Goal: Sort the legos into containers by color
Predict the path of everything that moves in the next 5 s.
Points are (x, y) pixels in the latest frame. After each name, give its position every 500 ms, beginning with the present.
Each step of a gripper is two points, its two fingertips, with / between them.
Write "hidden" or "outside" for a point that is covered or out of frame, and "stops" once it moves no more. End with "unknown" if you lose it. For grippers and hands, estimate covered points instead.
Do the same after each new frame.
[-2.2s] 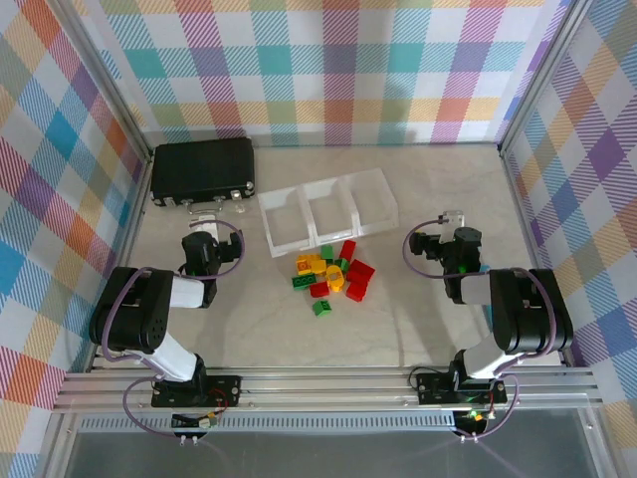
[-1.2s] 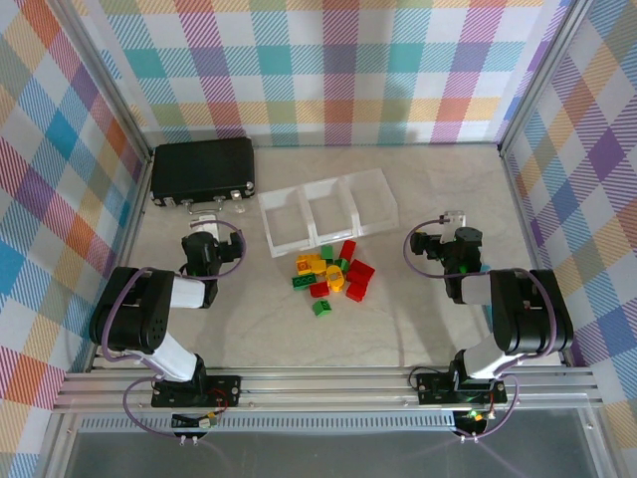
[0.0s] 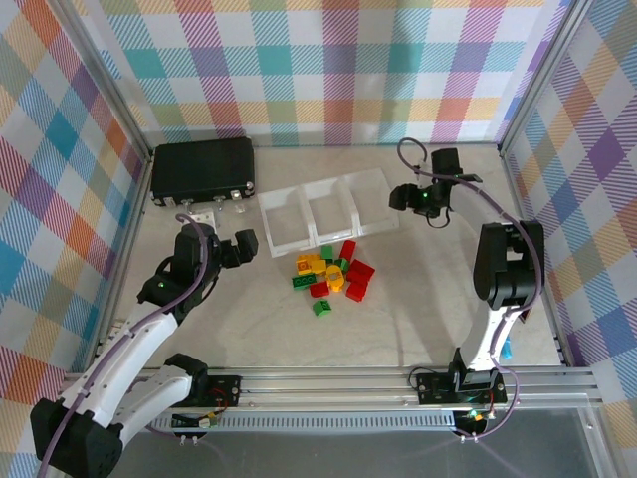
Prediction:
white three-compartment tray: (328, 212) (328, 212) (328, 212) (329, 212) (331, 215) (334, 223) (336, 231) (330, 234) (327, 224) stops
square yellow brick: (304, 267) (304, 267) (304, 267) (304, 267) (303, 267) (301, 270) (300, 273) (297, 279) stops
rounded yellow brick: (334, 278) (334, 278) (334, 278) (334, 278) (334, 279) (333, 287) (331, 295) (329, 302) stops
long yellow brick: (309, 260) (309, 260) (309, 260) (309, 260) (308, 261) (308, 265) (308, 269) stops
square yellow brick: (318, 266) (318, 266) (318, 266) (318, 266) (318, 267) (317, 273) (316, 279) (314, 284) stops
long green brick: (304, 282) (304, 282) (304, 282) (304, 282) (303, 282) (300, 285) (298, 288) (295, 294) stops
square green brick: (326, 254) (326, 254) (326, 254) (326, 254) (327, 256) (329, 264) (331, 273) (329, 280) stops
square green brick: (341, 265) (341, 265) (341, 265) (341, 265) (341, 267) (341, 275) (340, 284) (341, 292) stops
square red brick: (318, 289) (318, 289) (318, 289) (318, 289) (318, 290) (315, 294) (313, 299) (310, 304) stops
long red brick: (347, 251) (347, 251) (347, 251) (347, 251) (348, 254) (348, 263) (349, 272) stops
robot's left gripper: (213, 242)/(248, 234) (215, 260)/(250, 252) (213, 263)/(248, 256) (212, 266)/(247, 259) (211, 268)/(246, 261) (209, 271)/(244, 264) (210, 275)/(245, 268) (210, 277)/(245, 269) stops
robot's right gripper: (392, 204)/(411, 209) (383, 200)/(401, 199) (382, 202)/(396, 199) (388, 204)/(395, 202) (392, 207)/(397, 206) (398, 218)/(402, 218) (399, 235)/(404, 235) (394, 242)/(399, 242) (390, 229)/(396, 230) (387, 222)/(411, 223) (374, 267)/(398, 265)

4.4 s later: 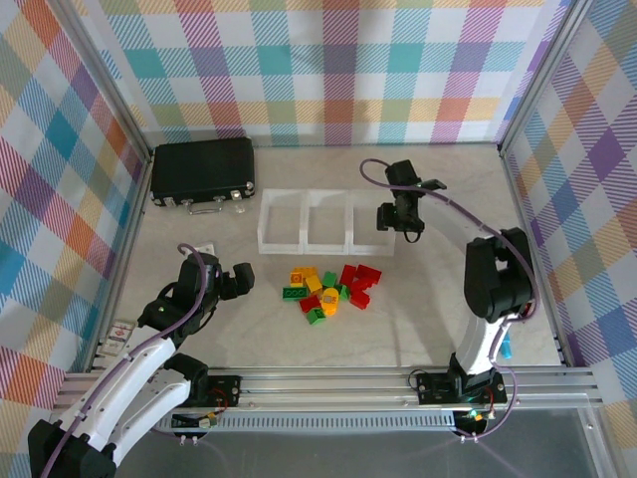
square red brick: (359, 299) (359, 299) (359, 299) (359, 299) (359, 299) (359, 299) (362, 301) hidden hidden (368, 223) (366, 229)
robot's left gripper: (210, 277)/(245, 269) (211, 280)/(245, 272) (210, 283)/(242, 273) (208, 290)/(238, 279) (206, 292)/(237, 280) (207, 295)/(238, 284) stops
robot's right gripper: (386, 225)/(408, 225) (380, 251)/(404, 250) (354, 307)/(378, 300) (344, 303)/(367, 291) (346, 304)/(366, 291) (353, 308)/(369, 296) (357, 303)/(366, 297) (354, 269)/(364, 264) (369, 217)/(379, 215) (363, 221)/(373, 219) (361, 227)/(372, 224)

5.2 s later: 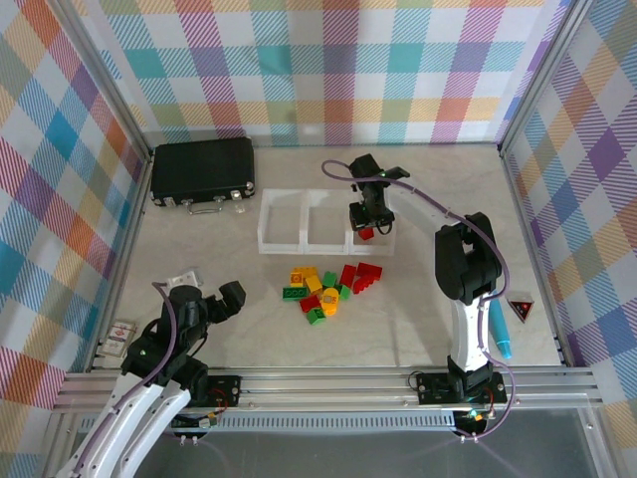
long red brick: (363, 284) (363, 284) (363, 284) (363, 284) (363, 284) (363, 286) (362, 289) (369, 238) (369, 208) (364, 213) (364, 218)
robot's right gripper: (360, 226)/(373, 223) (363, 222)/(385, 220) (366, 266)/(392, 273) (363, 269)/(385, 279) (358, 275)/(376, 283) (358, 279)/(372, 285) (361, 282)/(370, 285) (358, 253)/(366, 254) (366, 195)/(373, 195) (360, 208)/(367, 207) (355, 209)/(370, 206)

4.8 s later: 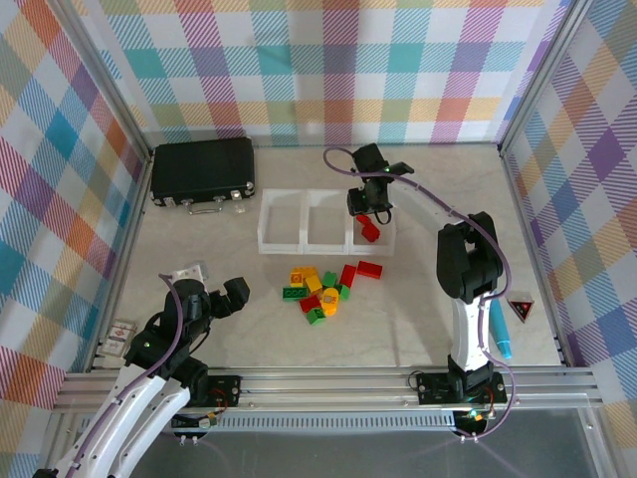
square yellow brick: (297, 279) (297, 279) (297, 279) (297, 279) (297, 279) hidden hidden (291, 280) (286, 273) (271, 230) (281, 220)
robot's left gripper: (210, 293)/(241, 282) (210, 293)/(241, 282) (211, 292)/(242, 282) (229, 300)/(261, 290) (265, 279)/(296, 280) (279, 275)/(306, 278) (286, 275)/(305, 277) (288, 276)/(299, 277) (281, 265)/(291, 266) (265, 223)/(275, 222) (276, 212)/(285, 211)
robot's right gripper: (355, 209)/(369, 206) (360, 212)/(379, 210) (364, 265)/(385, 265) (364, 267)/(387, 270) (373, 277)/(396, 280) (375, 285)/(398, 288) (375, 286)/(398, 288) (376, 285)/(399, 288) (378, 285)/(401, 288) (380, 285)/(404, 287) (384, 281)/(408, 284)

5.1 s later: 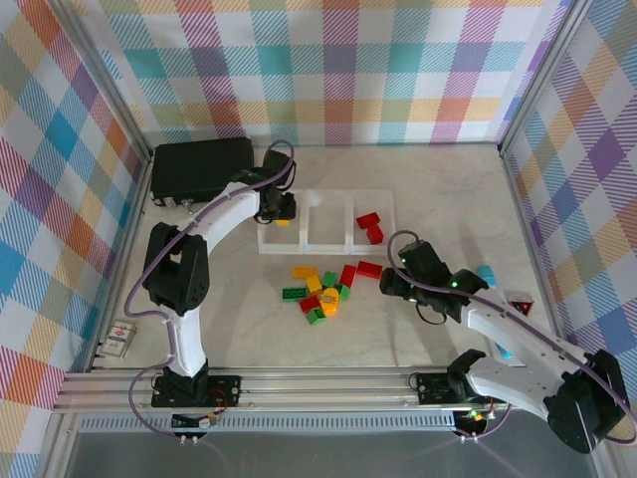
robot's left gripper: (276, 212)/(286, 212) (273, 210)/(291, 210) (257, 219)/(284, 219) (234, 256)/(267, 253) (253, 273)/(284, 275) (313, 293)/(341, 301) (321, 293)/(348, 299) (321, 296)/(346, 303) (323, 296)/(348, 303) (328, 299)/(348, 306) (325, 301)/(348, 309)
robot's right gripper: (387, 281)/(411, 285) (394, 285)/(419, 290) (387, 294)/(411, 298) (356, 293)/(383, 296) (360, 280)/(391, 287) (415, 288)/(444, 301) (410, 296)/(439, 306) (407, 297)/(442, 308) stops

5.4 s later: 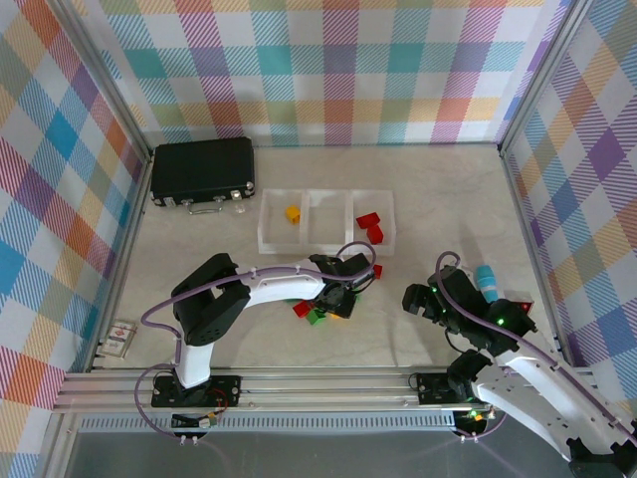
rounded yellow brick: (333, 307) (322, 288) (299, 249) (287, 220) (283, 218) (282, 232) stops
robot's left gripper: (329, 303)/(344, 308) (327, 297)/(340, 302) (279, 225)/(293, 226) (279, 218)/(292, 219) (273, 216)/(287, 216) (271, 212)/(294, 213) (248, 230)/(284, 231) (279, 279)/(313, 288) (301, 309)/(329, 325) (306, 320)/(334, 337) (303, 324)/(333, 342)

